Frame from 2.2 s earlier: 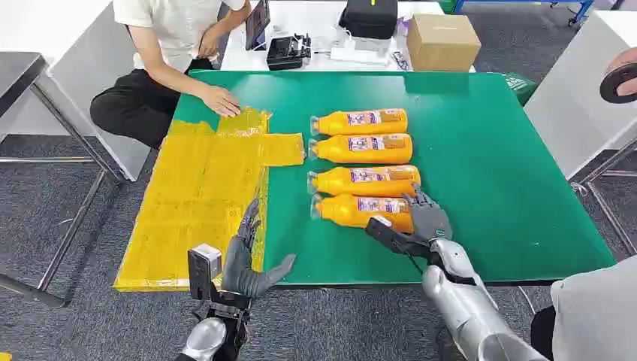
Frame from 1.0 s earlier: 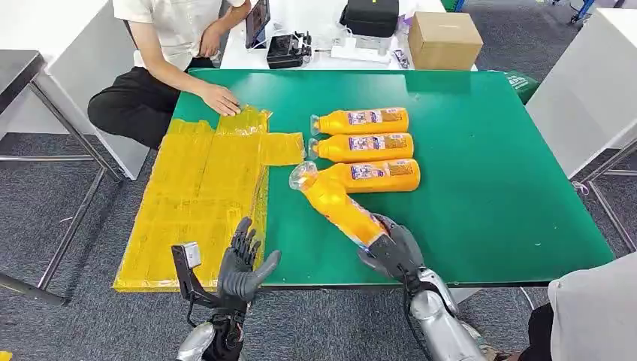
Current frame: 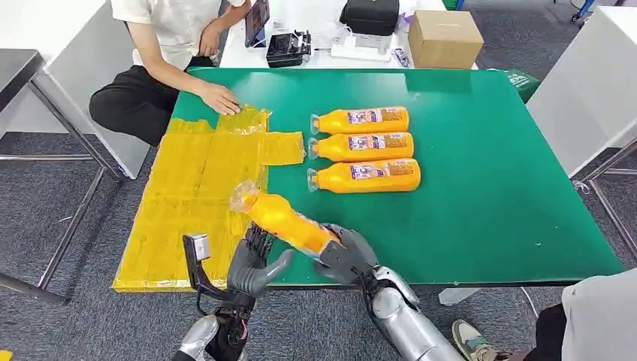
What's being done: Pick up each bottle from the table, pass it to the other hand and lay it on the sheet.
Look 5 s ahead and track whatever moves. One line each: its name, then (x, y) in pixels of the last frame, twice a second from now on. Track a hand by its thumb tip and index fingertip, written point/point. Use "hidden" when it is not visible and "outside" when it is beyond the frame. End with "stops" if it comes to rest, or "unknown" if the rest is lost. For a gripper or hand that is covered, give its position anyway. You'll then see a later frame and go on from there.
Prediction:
orange detergent bottle: (287, 223) (263, 223) (255, 226) (243, 223) (226, 183) (226, 166) (239, 177) (251, 187) (249, 204) stops
left robot hand: (293, 251)/(257, 215) (288, 238)/(252, 209) (283, 232)/(247, 205) (270, 224)/(233, 199) (249, 195)/(207, 164) (245, 185)/(210, 149) (253, 196)/(234, 158) (261, 207)/(259, 168) (255, 217)/(259, 176) (271, 204)/(262, 153) (259, 184)/(236, 137)
right robot hand: (315, 264)/(318, 224) (293, 262)/(299, 223) (282, 270)/(285, 221) (277, 287)/(277, 223) (268, 314)/(262, 244) (261, 326)/(251, 252) (258, 323)/(249, 245) (255, 321)/(246, 238) (257, 307)/(240, 233) (251, 303)/(243, 237) (253, 305)/(249, 239)
human hand (seated person) on the right: (200, 48)/(204, 56) (200, 48)/(204, 56) (199, 47)/(203, 55) (198, 47)/(202, 55) (200, 48)/(204, 56) (200, 47)/(204, 55) (199, 46)/(203, 54) (198, 45)/(202, 53) (198, 45)/(202, 53) (196, 46)/(200, 54) (151, 52)/(156, 65)
human hand with red bracelet: outside outside outside outside (625, 102)/(604, 126) (597, 117)/(574, 139) (550, 142)/(524, 161) (503, 168)/(474, 183) (577, 122)/(514, 151) (633, 130)/(621, 155) outside

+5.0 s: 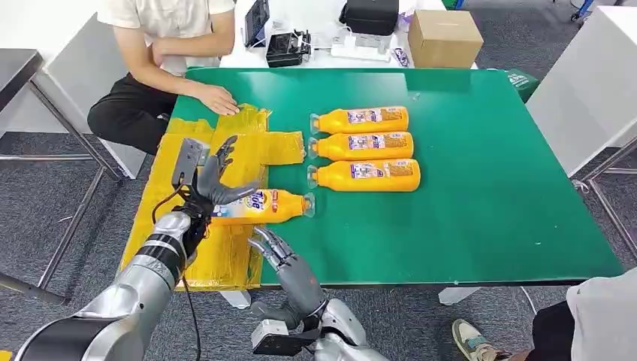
orange detergent bottle: (253, 206) (253, 206) (253, 206) (253, 206) (253, 206) (244, 153) (235, 112) (233, 109) stops
orange detergent bottle: (365, 176) (367, 176) (373, 179) (392, 195) (399, 204) (404, 196) (394, 189) (348, 185) (308, 180) (320, 191) (301, 208)
left robot hand: (259, 184)/(236, 137) (243, 178)/(207, 135) (229, 201)/(175, 152) (227, 216)/(165, 161) (245, 220)/(188, 158) (252, 220)/(198, 159) (255, 224)/(204, 164) (253, 235)/(207, 176) (255, 241)/(216, 187) (289, 242)/(260, 187) (299, 240)/(277, 182)
right robot hand: (253, 305)/(249, 239) (281, 309)/(272, 238) (373, 266)/(372, 206) (427, 231)/(430, 180) (420, 229)/(419, 182) (418, 220)/(426, 185) (408, 220)/(420, 188) (364, 231)/(375, 190) (320, 233)/(336, 188) (332, 243)/(348, 196) (316, 257)/(326, 207)
human hand (seated person) on the left: (234, 101)/(240, 110) (249, 111)/(252, 121) (303, 150)/(299, 163) (351, 186)/(341, 200) (333, 177)/(332, 193) (282, 134)/(276, 149) (257, 125)/(247, 137) (269, 155)/(263, 164) stops
human hand (seated person) on the right: (151, 52)/(156, 65) outside outside (143, 85)/(141, 93) (143, 87)/(141, 95) outside outside (139, 94)/(137, 102) outside outside outside
human hand with black disc: outside outside outside (629, 70)/(596, 49) (613, 83)/(591, 64) (623, 80)/(604, 65) (634, 76)/(614, 63) outside outside outside outside

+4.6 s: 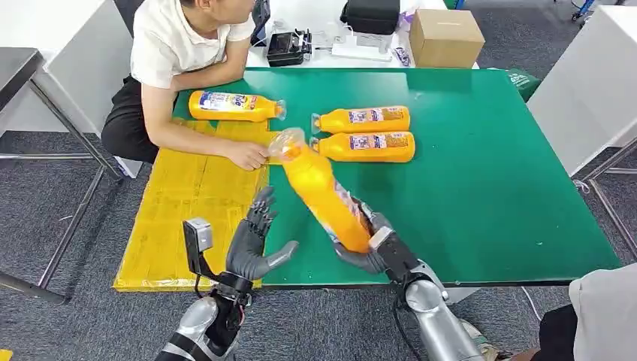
orange detergent bottle: (323, 193) (295, 212) (278, 219) (270, 219) (223, 197) (186, 179) (202, 190) (217, 203) (220, 205) (224, 208) (225, 208)
orange detergent bottle: (363, 148) (363, 148) (363, 148) (363, 148) (363, 148) (363, 148) (363, 148) (363, 148) (363, 148) (363, 148) (369, 165)
left robot hand: (297, 242)/(270, 186) (300, 239)/(278, 181) (303, 235)/(283, 176) (297, 229)/(275, 183) (253, 200)/(212, 176) (220, 180)/(173, 161) (233, 194)/(213, 163) (241, 211)/(233, 177) (252, 212)/(241, 172) (263, 212)/(249, 166) (226, 202)/(173, 156)
right robot hand: (335, 245)/(350, 197) (311, 260)/(321, 209) (296, 265)/(305, 213) (287, 274)/(292, 207) (308, 275)/(311, 208) (342, 265)/(343, 209) (359, 255)/(354, 202) (355, 253)/(348, 202) (357, 252)/(351, 201) (359, 251)/(355, 200) (360, 261)/(377, 207)
human hand (seated person) on the left: (270, 154)/(265, 162) (273, 154)/(266, 161) (274, 154)/(267, 161) (273, 153)/(267, 161) (273, 153)/(267, 161) (273, 153)/(267, 161) (273, 153)/(267, 161) (276, 151)/(269, 159) (286, 143)/(281, 153) (297, 135)/(292, 146) (325, 155)/(318, 169)
human hand with red bracelet: outside outside outside outside outside (599, 101)/(567, 110) (546, 114)/(509, 126) (559, 122)/(513, 145) outside outside outside

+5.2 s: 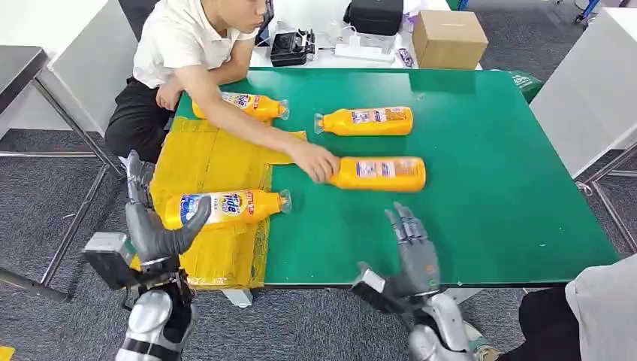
orange detergent bottle: (225, 208) (225, 208) (227, 204) (224, 142) (227, 128) stops
orange detergent bottle: (372, 174) (387, 213) (380, 207) (376, 205) (370, 203) (343, 197) (318, 186) (298, 190) (271, 206) (270, 197) (257, 197)
left robot hand: (207, 197)/(134, 152) (224, 210)/(150, 153) (239, 208)/(168, 148) (248, 204)/(187, 144) (253, 203)/(195, 145) (272, 212)/(227, 156) (301, 237)/(273, 180) (303, 237)/(271, 182) (293, 211)/(257, 182) (294, 201)/(252, 178) (280, 198)/(233, 177)
right robot hand: (360, 265)/(387, 210) (396, 239)/(420, 180) (406, 229)/(413, 182) (400, 224)/(411, 181) (395, 225)/(405, 185) (367, 231)/(377, 192) (336, 231)/(350, 187) (317, 233)/(332, 190) (294, 251)/(305, 201) (282, 257)/(298, 201) (288, 271)/(293, 204)
human hand (seated person) on the left: (338, 166)/(329, 180) (345, 201)/(336, 214) (253, 201)/(244, 210) (254, 154)/(243, 163) (254, 179)/(247, 187) (258, 174)/(251, 182) (258, 174)/(251, 182) (256, 175)/(249, 183) (255, 173)/(248, 182) (253, 173)/(246, 183) (249, 174)/(242, 183)
human hand with black disc: outside (625, 68)/(597, 45) (615, 82)/(594, 64) (601, 89)/(583, 68) outside outside outside outside outside outside outside

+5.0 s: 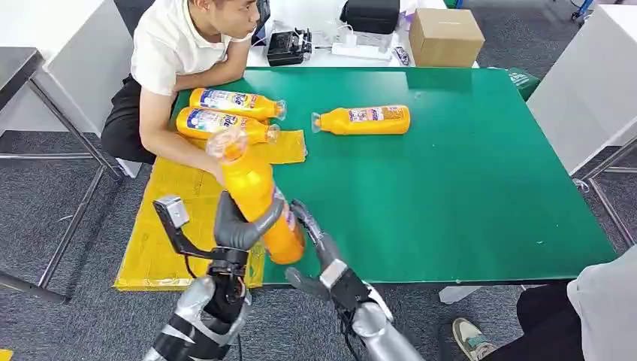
orange detergent bottle: (257, 197) (204, 178) (206, 192) (214, 210) (219, 211) (217, 211) (217, 211) (212, 208) (215, 159) (215, 147) (215, 148)
orange detergent bottle: (362, 121) (362, 121) (362, 121) (362, 121) (362, 121) (364, 123) (363, 200) (361, 215) (365, 212) (365, 211) (362, 208)
left robot hand: (280, 198)/(233, 177) (231, 190)/(179, 166) (227, 205)/(221, 165) (239, 219)/(235, 185) (269, 231)/(264, 178) (248, 198)/(214, 157) (212, 191)/(165, 159) (221, 214)/(174, 168) (235, 220)/(185, 167) (249, 219)/(200, 164) (261, 218)/(215, 164)
right robot hand: (288, 271)/(293, 204) (331, 269)/(318, 201) (332, 255)/(315, 189) (329, 253)/(309, 180) (329, 249)/(312, 183) (334, 249)/(323, 186) (322, 274)/(354, 199) (371, 254)/(388, 196) (399, 240)/(410, 190) (398, 234)/(402, 187) (391, 231)/(392, 190)
human hand (seated person) on the left: (249, 174)/(242, 183) (249, 151)/(242, 162) (216, 77)/(220, 91) (219, 77)/(224, 92) (287, 102)/(286, 115) (335, 122)/(327, 134) (321, 190)/(312, 202) (268, 191)/(262, 214) (237, 135)/(232, 154) (144, 98)/(138, 109) (136, 123)/(127, 136)
human hand with black disc: outside outside outside outside outside outside outside outside (604, 76)/(578, 56) (587, 83)/(562, 66) (567, 97)/(547, 80)

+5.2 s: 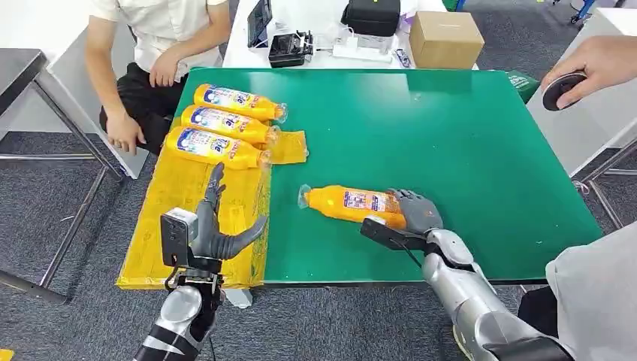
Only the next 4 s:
orange detergent bottle: (360, 206) (340, 209) (318, 197) (289, 202) (263, 216) (254, 217) (244, 212) (219, 203) (197, 182)
left robot hand: (266, 217)/(221, 164) (273, 232)/(240, 176) (281, 248)/(256, 192) (287, 253)/(258, 200) (283, 244)/(256, 195) (275, 230)/(260, 187) (268, 223)/(242, 189) (250, 213)/(195, 187) (228, 193)/(168, 178)
right robot hand: (388, 229)/(389, 191) (368, 241)/(371, 199) (342, 238)/(352, 192) (314, 245)/(325, 196) (292, 258)/(301, 207) (283, 259)/(292, 207) (281, 267)/(292, 211) (285, 287)/(295, 221) (333, 282)/(341, 230)
human hand (seated person) on the left: (143, 139)/(133, 153) (164, 132)/(157, 145) (173, 128)/(167, 140) stops
human hand (seated person) on the right: (151, 76)/(156, 86) (176, 66)/(180, 74) (186, 57)/(192, 65) stops

